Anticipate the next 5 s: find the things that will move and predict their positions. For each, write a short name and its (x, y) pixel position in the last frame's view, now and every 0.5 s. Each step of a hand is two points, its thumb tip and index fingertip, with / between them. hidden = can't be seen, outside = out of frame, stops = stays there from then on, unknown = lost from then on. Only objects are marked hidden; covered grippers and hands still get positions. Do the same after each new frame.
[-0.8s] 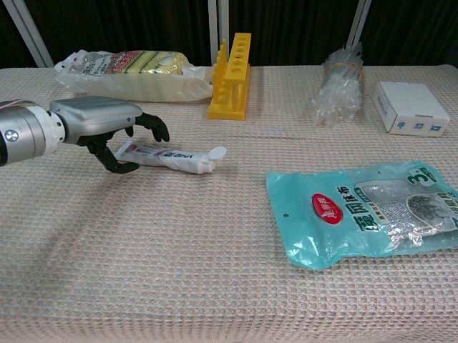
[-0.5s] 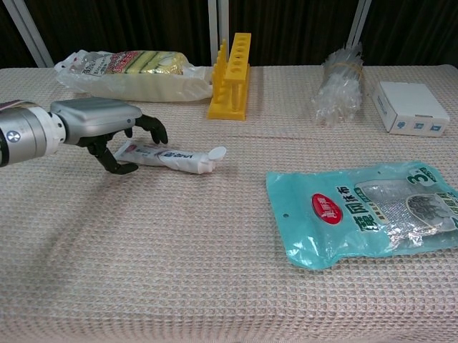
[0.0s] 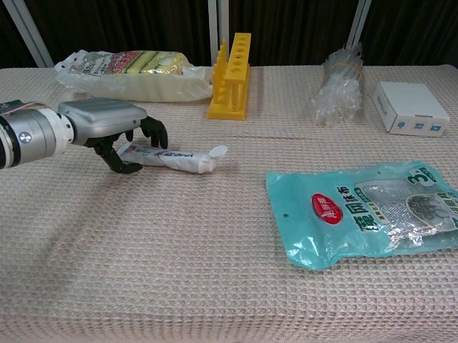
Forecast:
white toothpaste tube: (172, 159) (171, 160) (177, 151) (187, 132) (227, 92) (250, 66) (249, 49) (242, 34) (243, 29) (243, 24) (239, 23)
left robot hand: (141, 166)/(165, 147) (144, 164)/(161, 149) (150, 158)/(164, 141) (159, 139)/(169, 123) (198, 97)/(199, 86) (221, 74)/(219, 65) (220, 59)/(218, 51) (212, 46)/(210, 39) (214, 40)/(211, 32) (217, 33)/(213, 25) (219, 24)/(214, 17)

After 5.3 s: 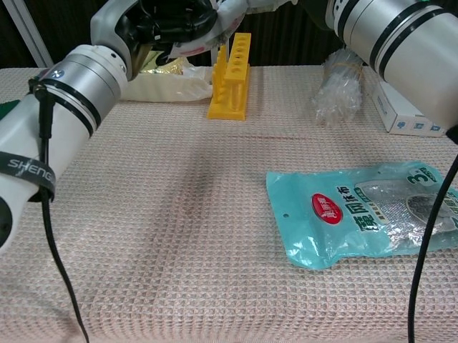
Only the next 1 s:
white toothpaste tube: (230, 18) (221, 22) (187, 50)
left robot hand: (216, 14)/(213, 6) (218, 9)/(202, 4) (184, 44)/(167, 30)

